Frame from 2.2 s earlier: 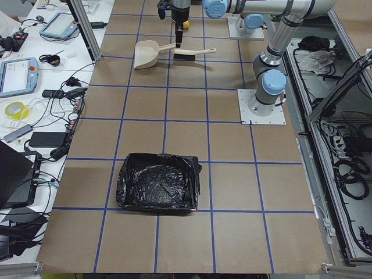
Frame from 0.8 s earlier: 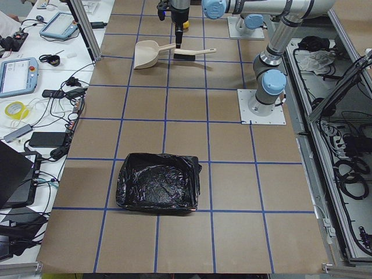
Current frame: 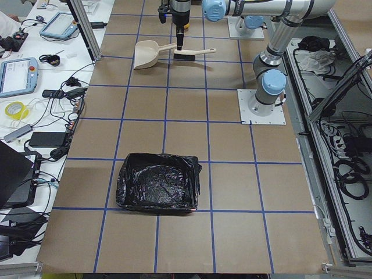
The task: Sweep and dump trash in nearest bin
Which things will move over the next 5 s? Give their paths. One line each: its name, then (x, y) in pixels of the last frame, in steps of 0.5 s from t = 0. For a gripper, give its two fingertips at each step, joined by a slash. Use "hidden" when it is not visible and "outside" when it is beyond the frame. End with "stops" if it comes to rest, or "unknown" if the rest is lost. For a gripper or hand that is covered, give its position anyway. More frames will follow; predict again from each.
beige dustpan: (149, 53) (149, 53) (149, 53) (149, 53) (149, 53) (149, 53) (149, 53) (149, 53) (149, 54) (152, 43) (155, 28)
beige hand brush with black bristles: (189, 54) (189, 54) (189, 54) (189, 54) (189, 54) (189, 54) (189, 54) (189, 54) (189, 53) (185, 51) (179, 48)
robot's left gripper: (180, 51)/(180, 39) (187, 52)/(188, 41) (197, 50)/(198, 40) (205, 53)/(207, 43) (211, 52)/(212, 42) (210, 54)/(211, 44) (209, 55)/(211, 46) (209, 56)/(210, 50) (209, 54)/(210, 51) (209, 54)/(209, 51) (203, 52)/(203, 50)
robot's right gripper: outside (172, 2)/outside (173, 21)/(172, 14) (175, 36)/(173, 28) (173, 43)/(172, 34) (174, 51)/(174, 42) (175, 52)/(175, 45) (176, 52)/(176, 45) (177, 51)/(177, 48) (175, 43)/(174, 40) (180, 21)/(179, 18)

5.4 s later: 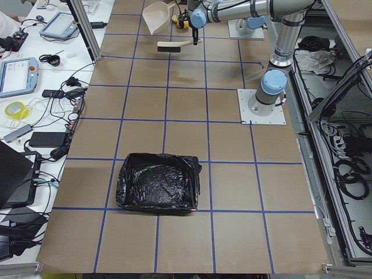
beige dustpan: (158, 16) (167, 8) (174, 2) (176, 1) (179, 0) (179, 2) (180, 3) (180, 4) (180, 5) (181, 6) (182, 7)
beige hand brush with black bristles: (174, 45) (174, 45) (175, 43) (176, 38) (178, 33) (181, 30) (184, 29) (185, 28) (185, 27) (185, 23) (185, 19)
yellow sponge: (181, 19) (181, 19) (181, 19) (181, 19) (181, 19) (181, 19) (181, 19) (181, 19) (181, 19) (180, 15) (178, 10)
golden bread piece: (183, 24) (183, 24) (183, 24) (183, 24) (183, 24) (183, 24) (183, 24) (183, 23) (183, 23) (184, 19) (185, 14)
small yellow lump: (175, 19) (175, 19) (175, 19) (175, 19) (175, 19) (175, 19) (175, 19) (175, 19) (175, 19) (176, 16) (178, 12)
robot's left gripper: (196, 46)/(196, 43) (195, 42)/(194, 39) (196, 38)/(194, 35) (197, 31)/(195, 28) (197, 27)/(195, 24) (199, 24)/(197, 22) (201, 23)/(199, 20) (204, 22)/(203, 20) (204, 22)/(202, 20) (202, 21)/(201, 18) (199, 19)/(199, 16)
robot's right gripper: (184, 4)/(182, 1) outside outside outside outside outside outside outside outside outside outside

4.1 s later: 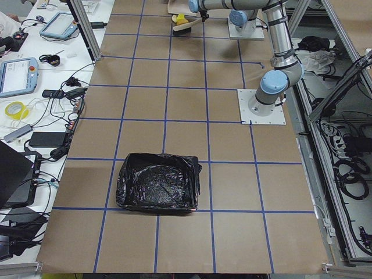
beige dustpan: (180, 5) (181, 6) (183, 7) (184, 8) (184, 8) (184, 9) (181, 6) (177, 3) (174, 0) hidden hidden
beige hand brush with black bristles: (185, 27) (185, 22) (185, 17) (185, 12) (186, 14) (187, 15) (182, 21) (175, 28) (170, 35) (173, 42) (179, 47)
yellow sponge: (181, 19) (179, 14) (178, 9) (177, 4) (177, 5) (177, 6) hidden hidden hidden hidden hidden
golden bread piece: (183, 23) (184, 18) (186, 12) (187, 7) (187, 7) (188, 8) hidden hidden hidden hidden hidden
small yellow lump: (175, 19) (177, 15) (178, 11) (180, 7) (180, 7) (181, 8) hidden hidden hidden hidden hidden
robot's left gripper: (204, 22)/(202, 20) (201, 20)/(200, 17) (199, 18)/(199, 16) (202, 16)/(202, 13) (206, 12)/(206, 9) (205, 15)/(205, 12) (205, 19)/(204, 17) (195, 25)/(195, 23) (190, 34)/(190, 31) (194, 41)/(194, 39) (200, 47)/(200, 44)

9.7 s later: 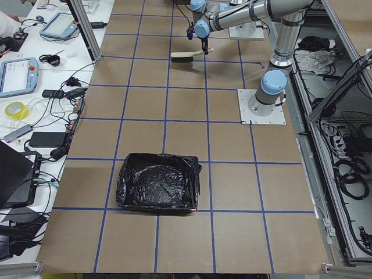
beige dustpan: hidden hidden hidden hidden (168, 0) (162, 2) (156, 3) (147, 10) (139, 18) (138, 27) (140, 37)
robot's left gripper: (207, 55)/(207, 52) (207, 55)/(207, 52) (207, 56)/(207, 52) (206, 56)/(207, 50) (200, 48)/(200, 39) (183, 39)/(183, 30) (179, 37)/(179, 27) (176, 45)/(178, 36) (177, 46)/(179, 37) (178, 43)/(180, 33) (178, 43)/(182, 33)
robot's right gripper: outside outside outside outside outside outside outside (173, 4)/(172, 1) (165, 14)/(165, 11) (162, 29)/(162, 26) (165, 38)/(164, 35)

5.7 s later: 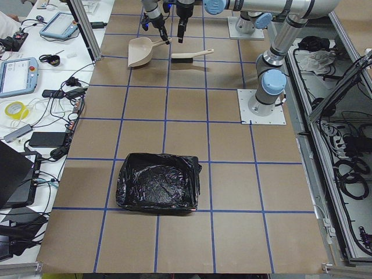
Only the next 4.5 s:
robot's right gripper: (170, 45)/(169, 42) (171, 48)/(171, 45) (172, 48)/(171, 45) (173, 49)/(172, 46) (173, 50)/(173, 47) (171, 52)/(171, 44) (164, 36)/(166, 28) (167, 4)/outside outside outside

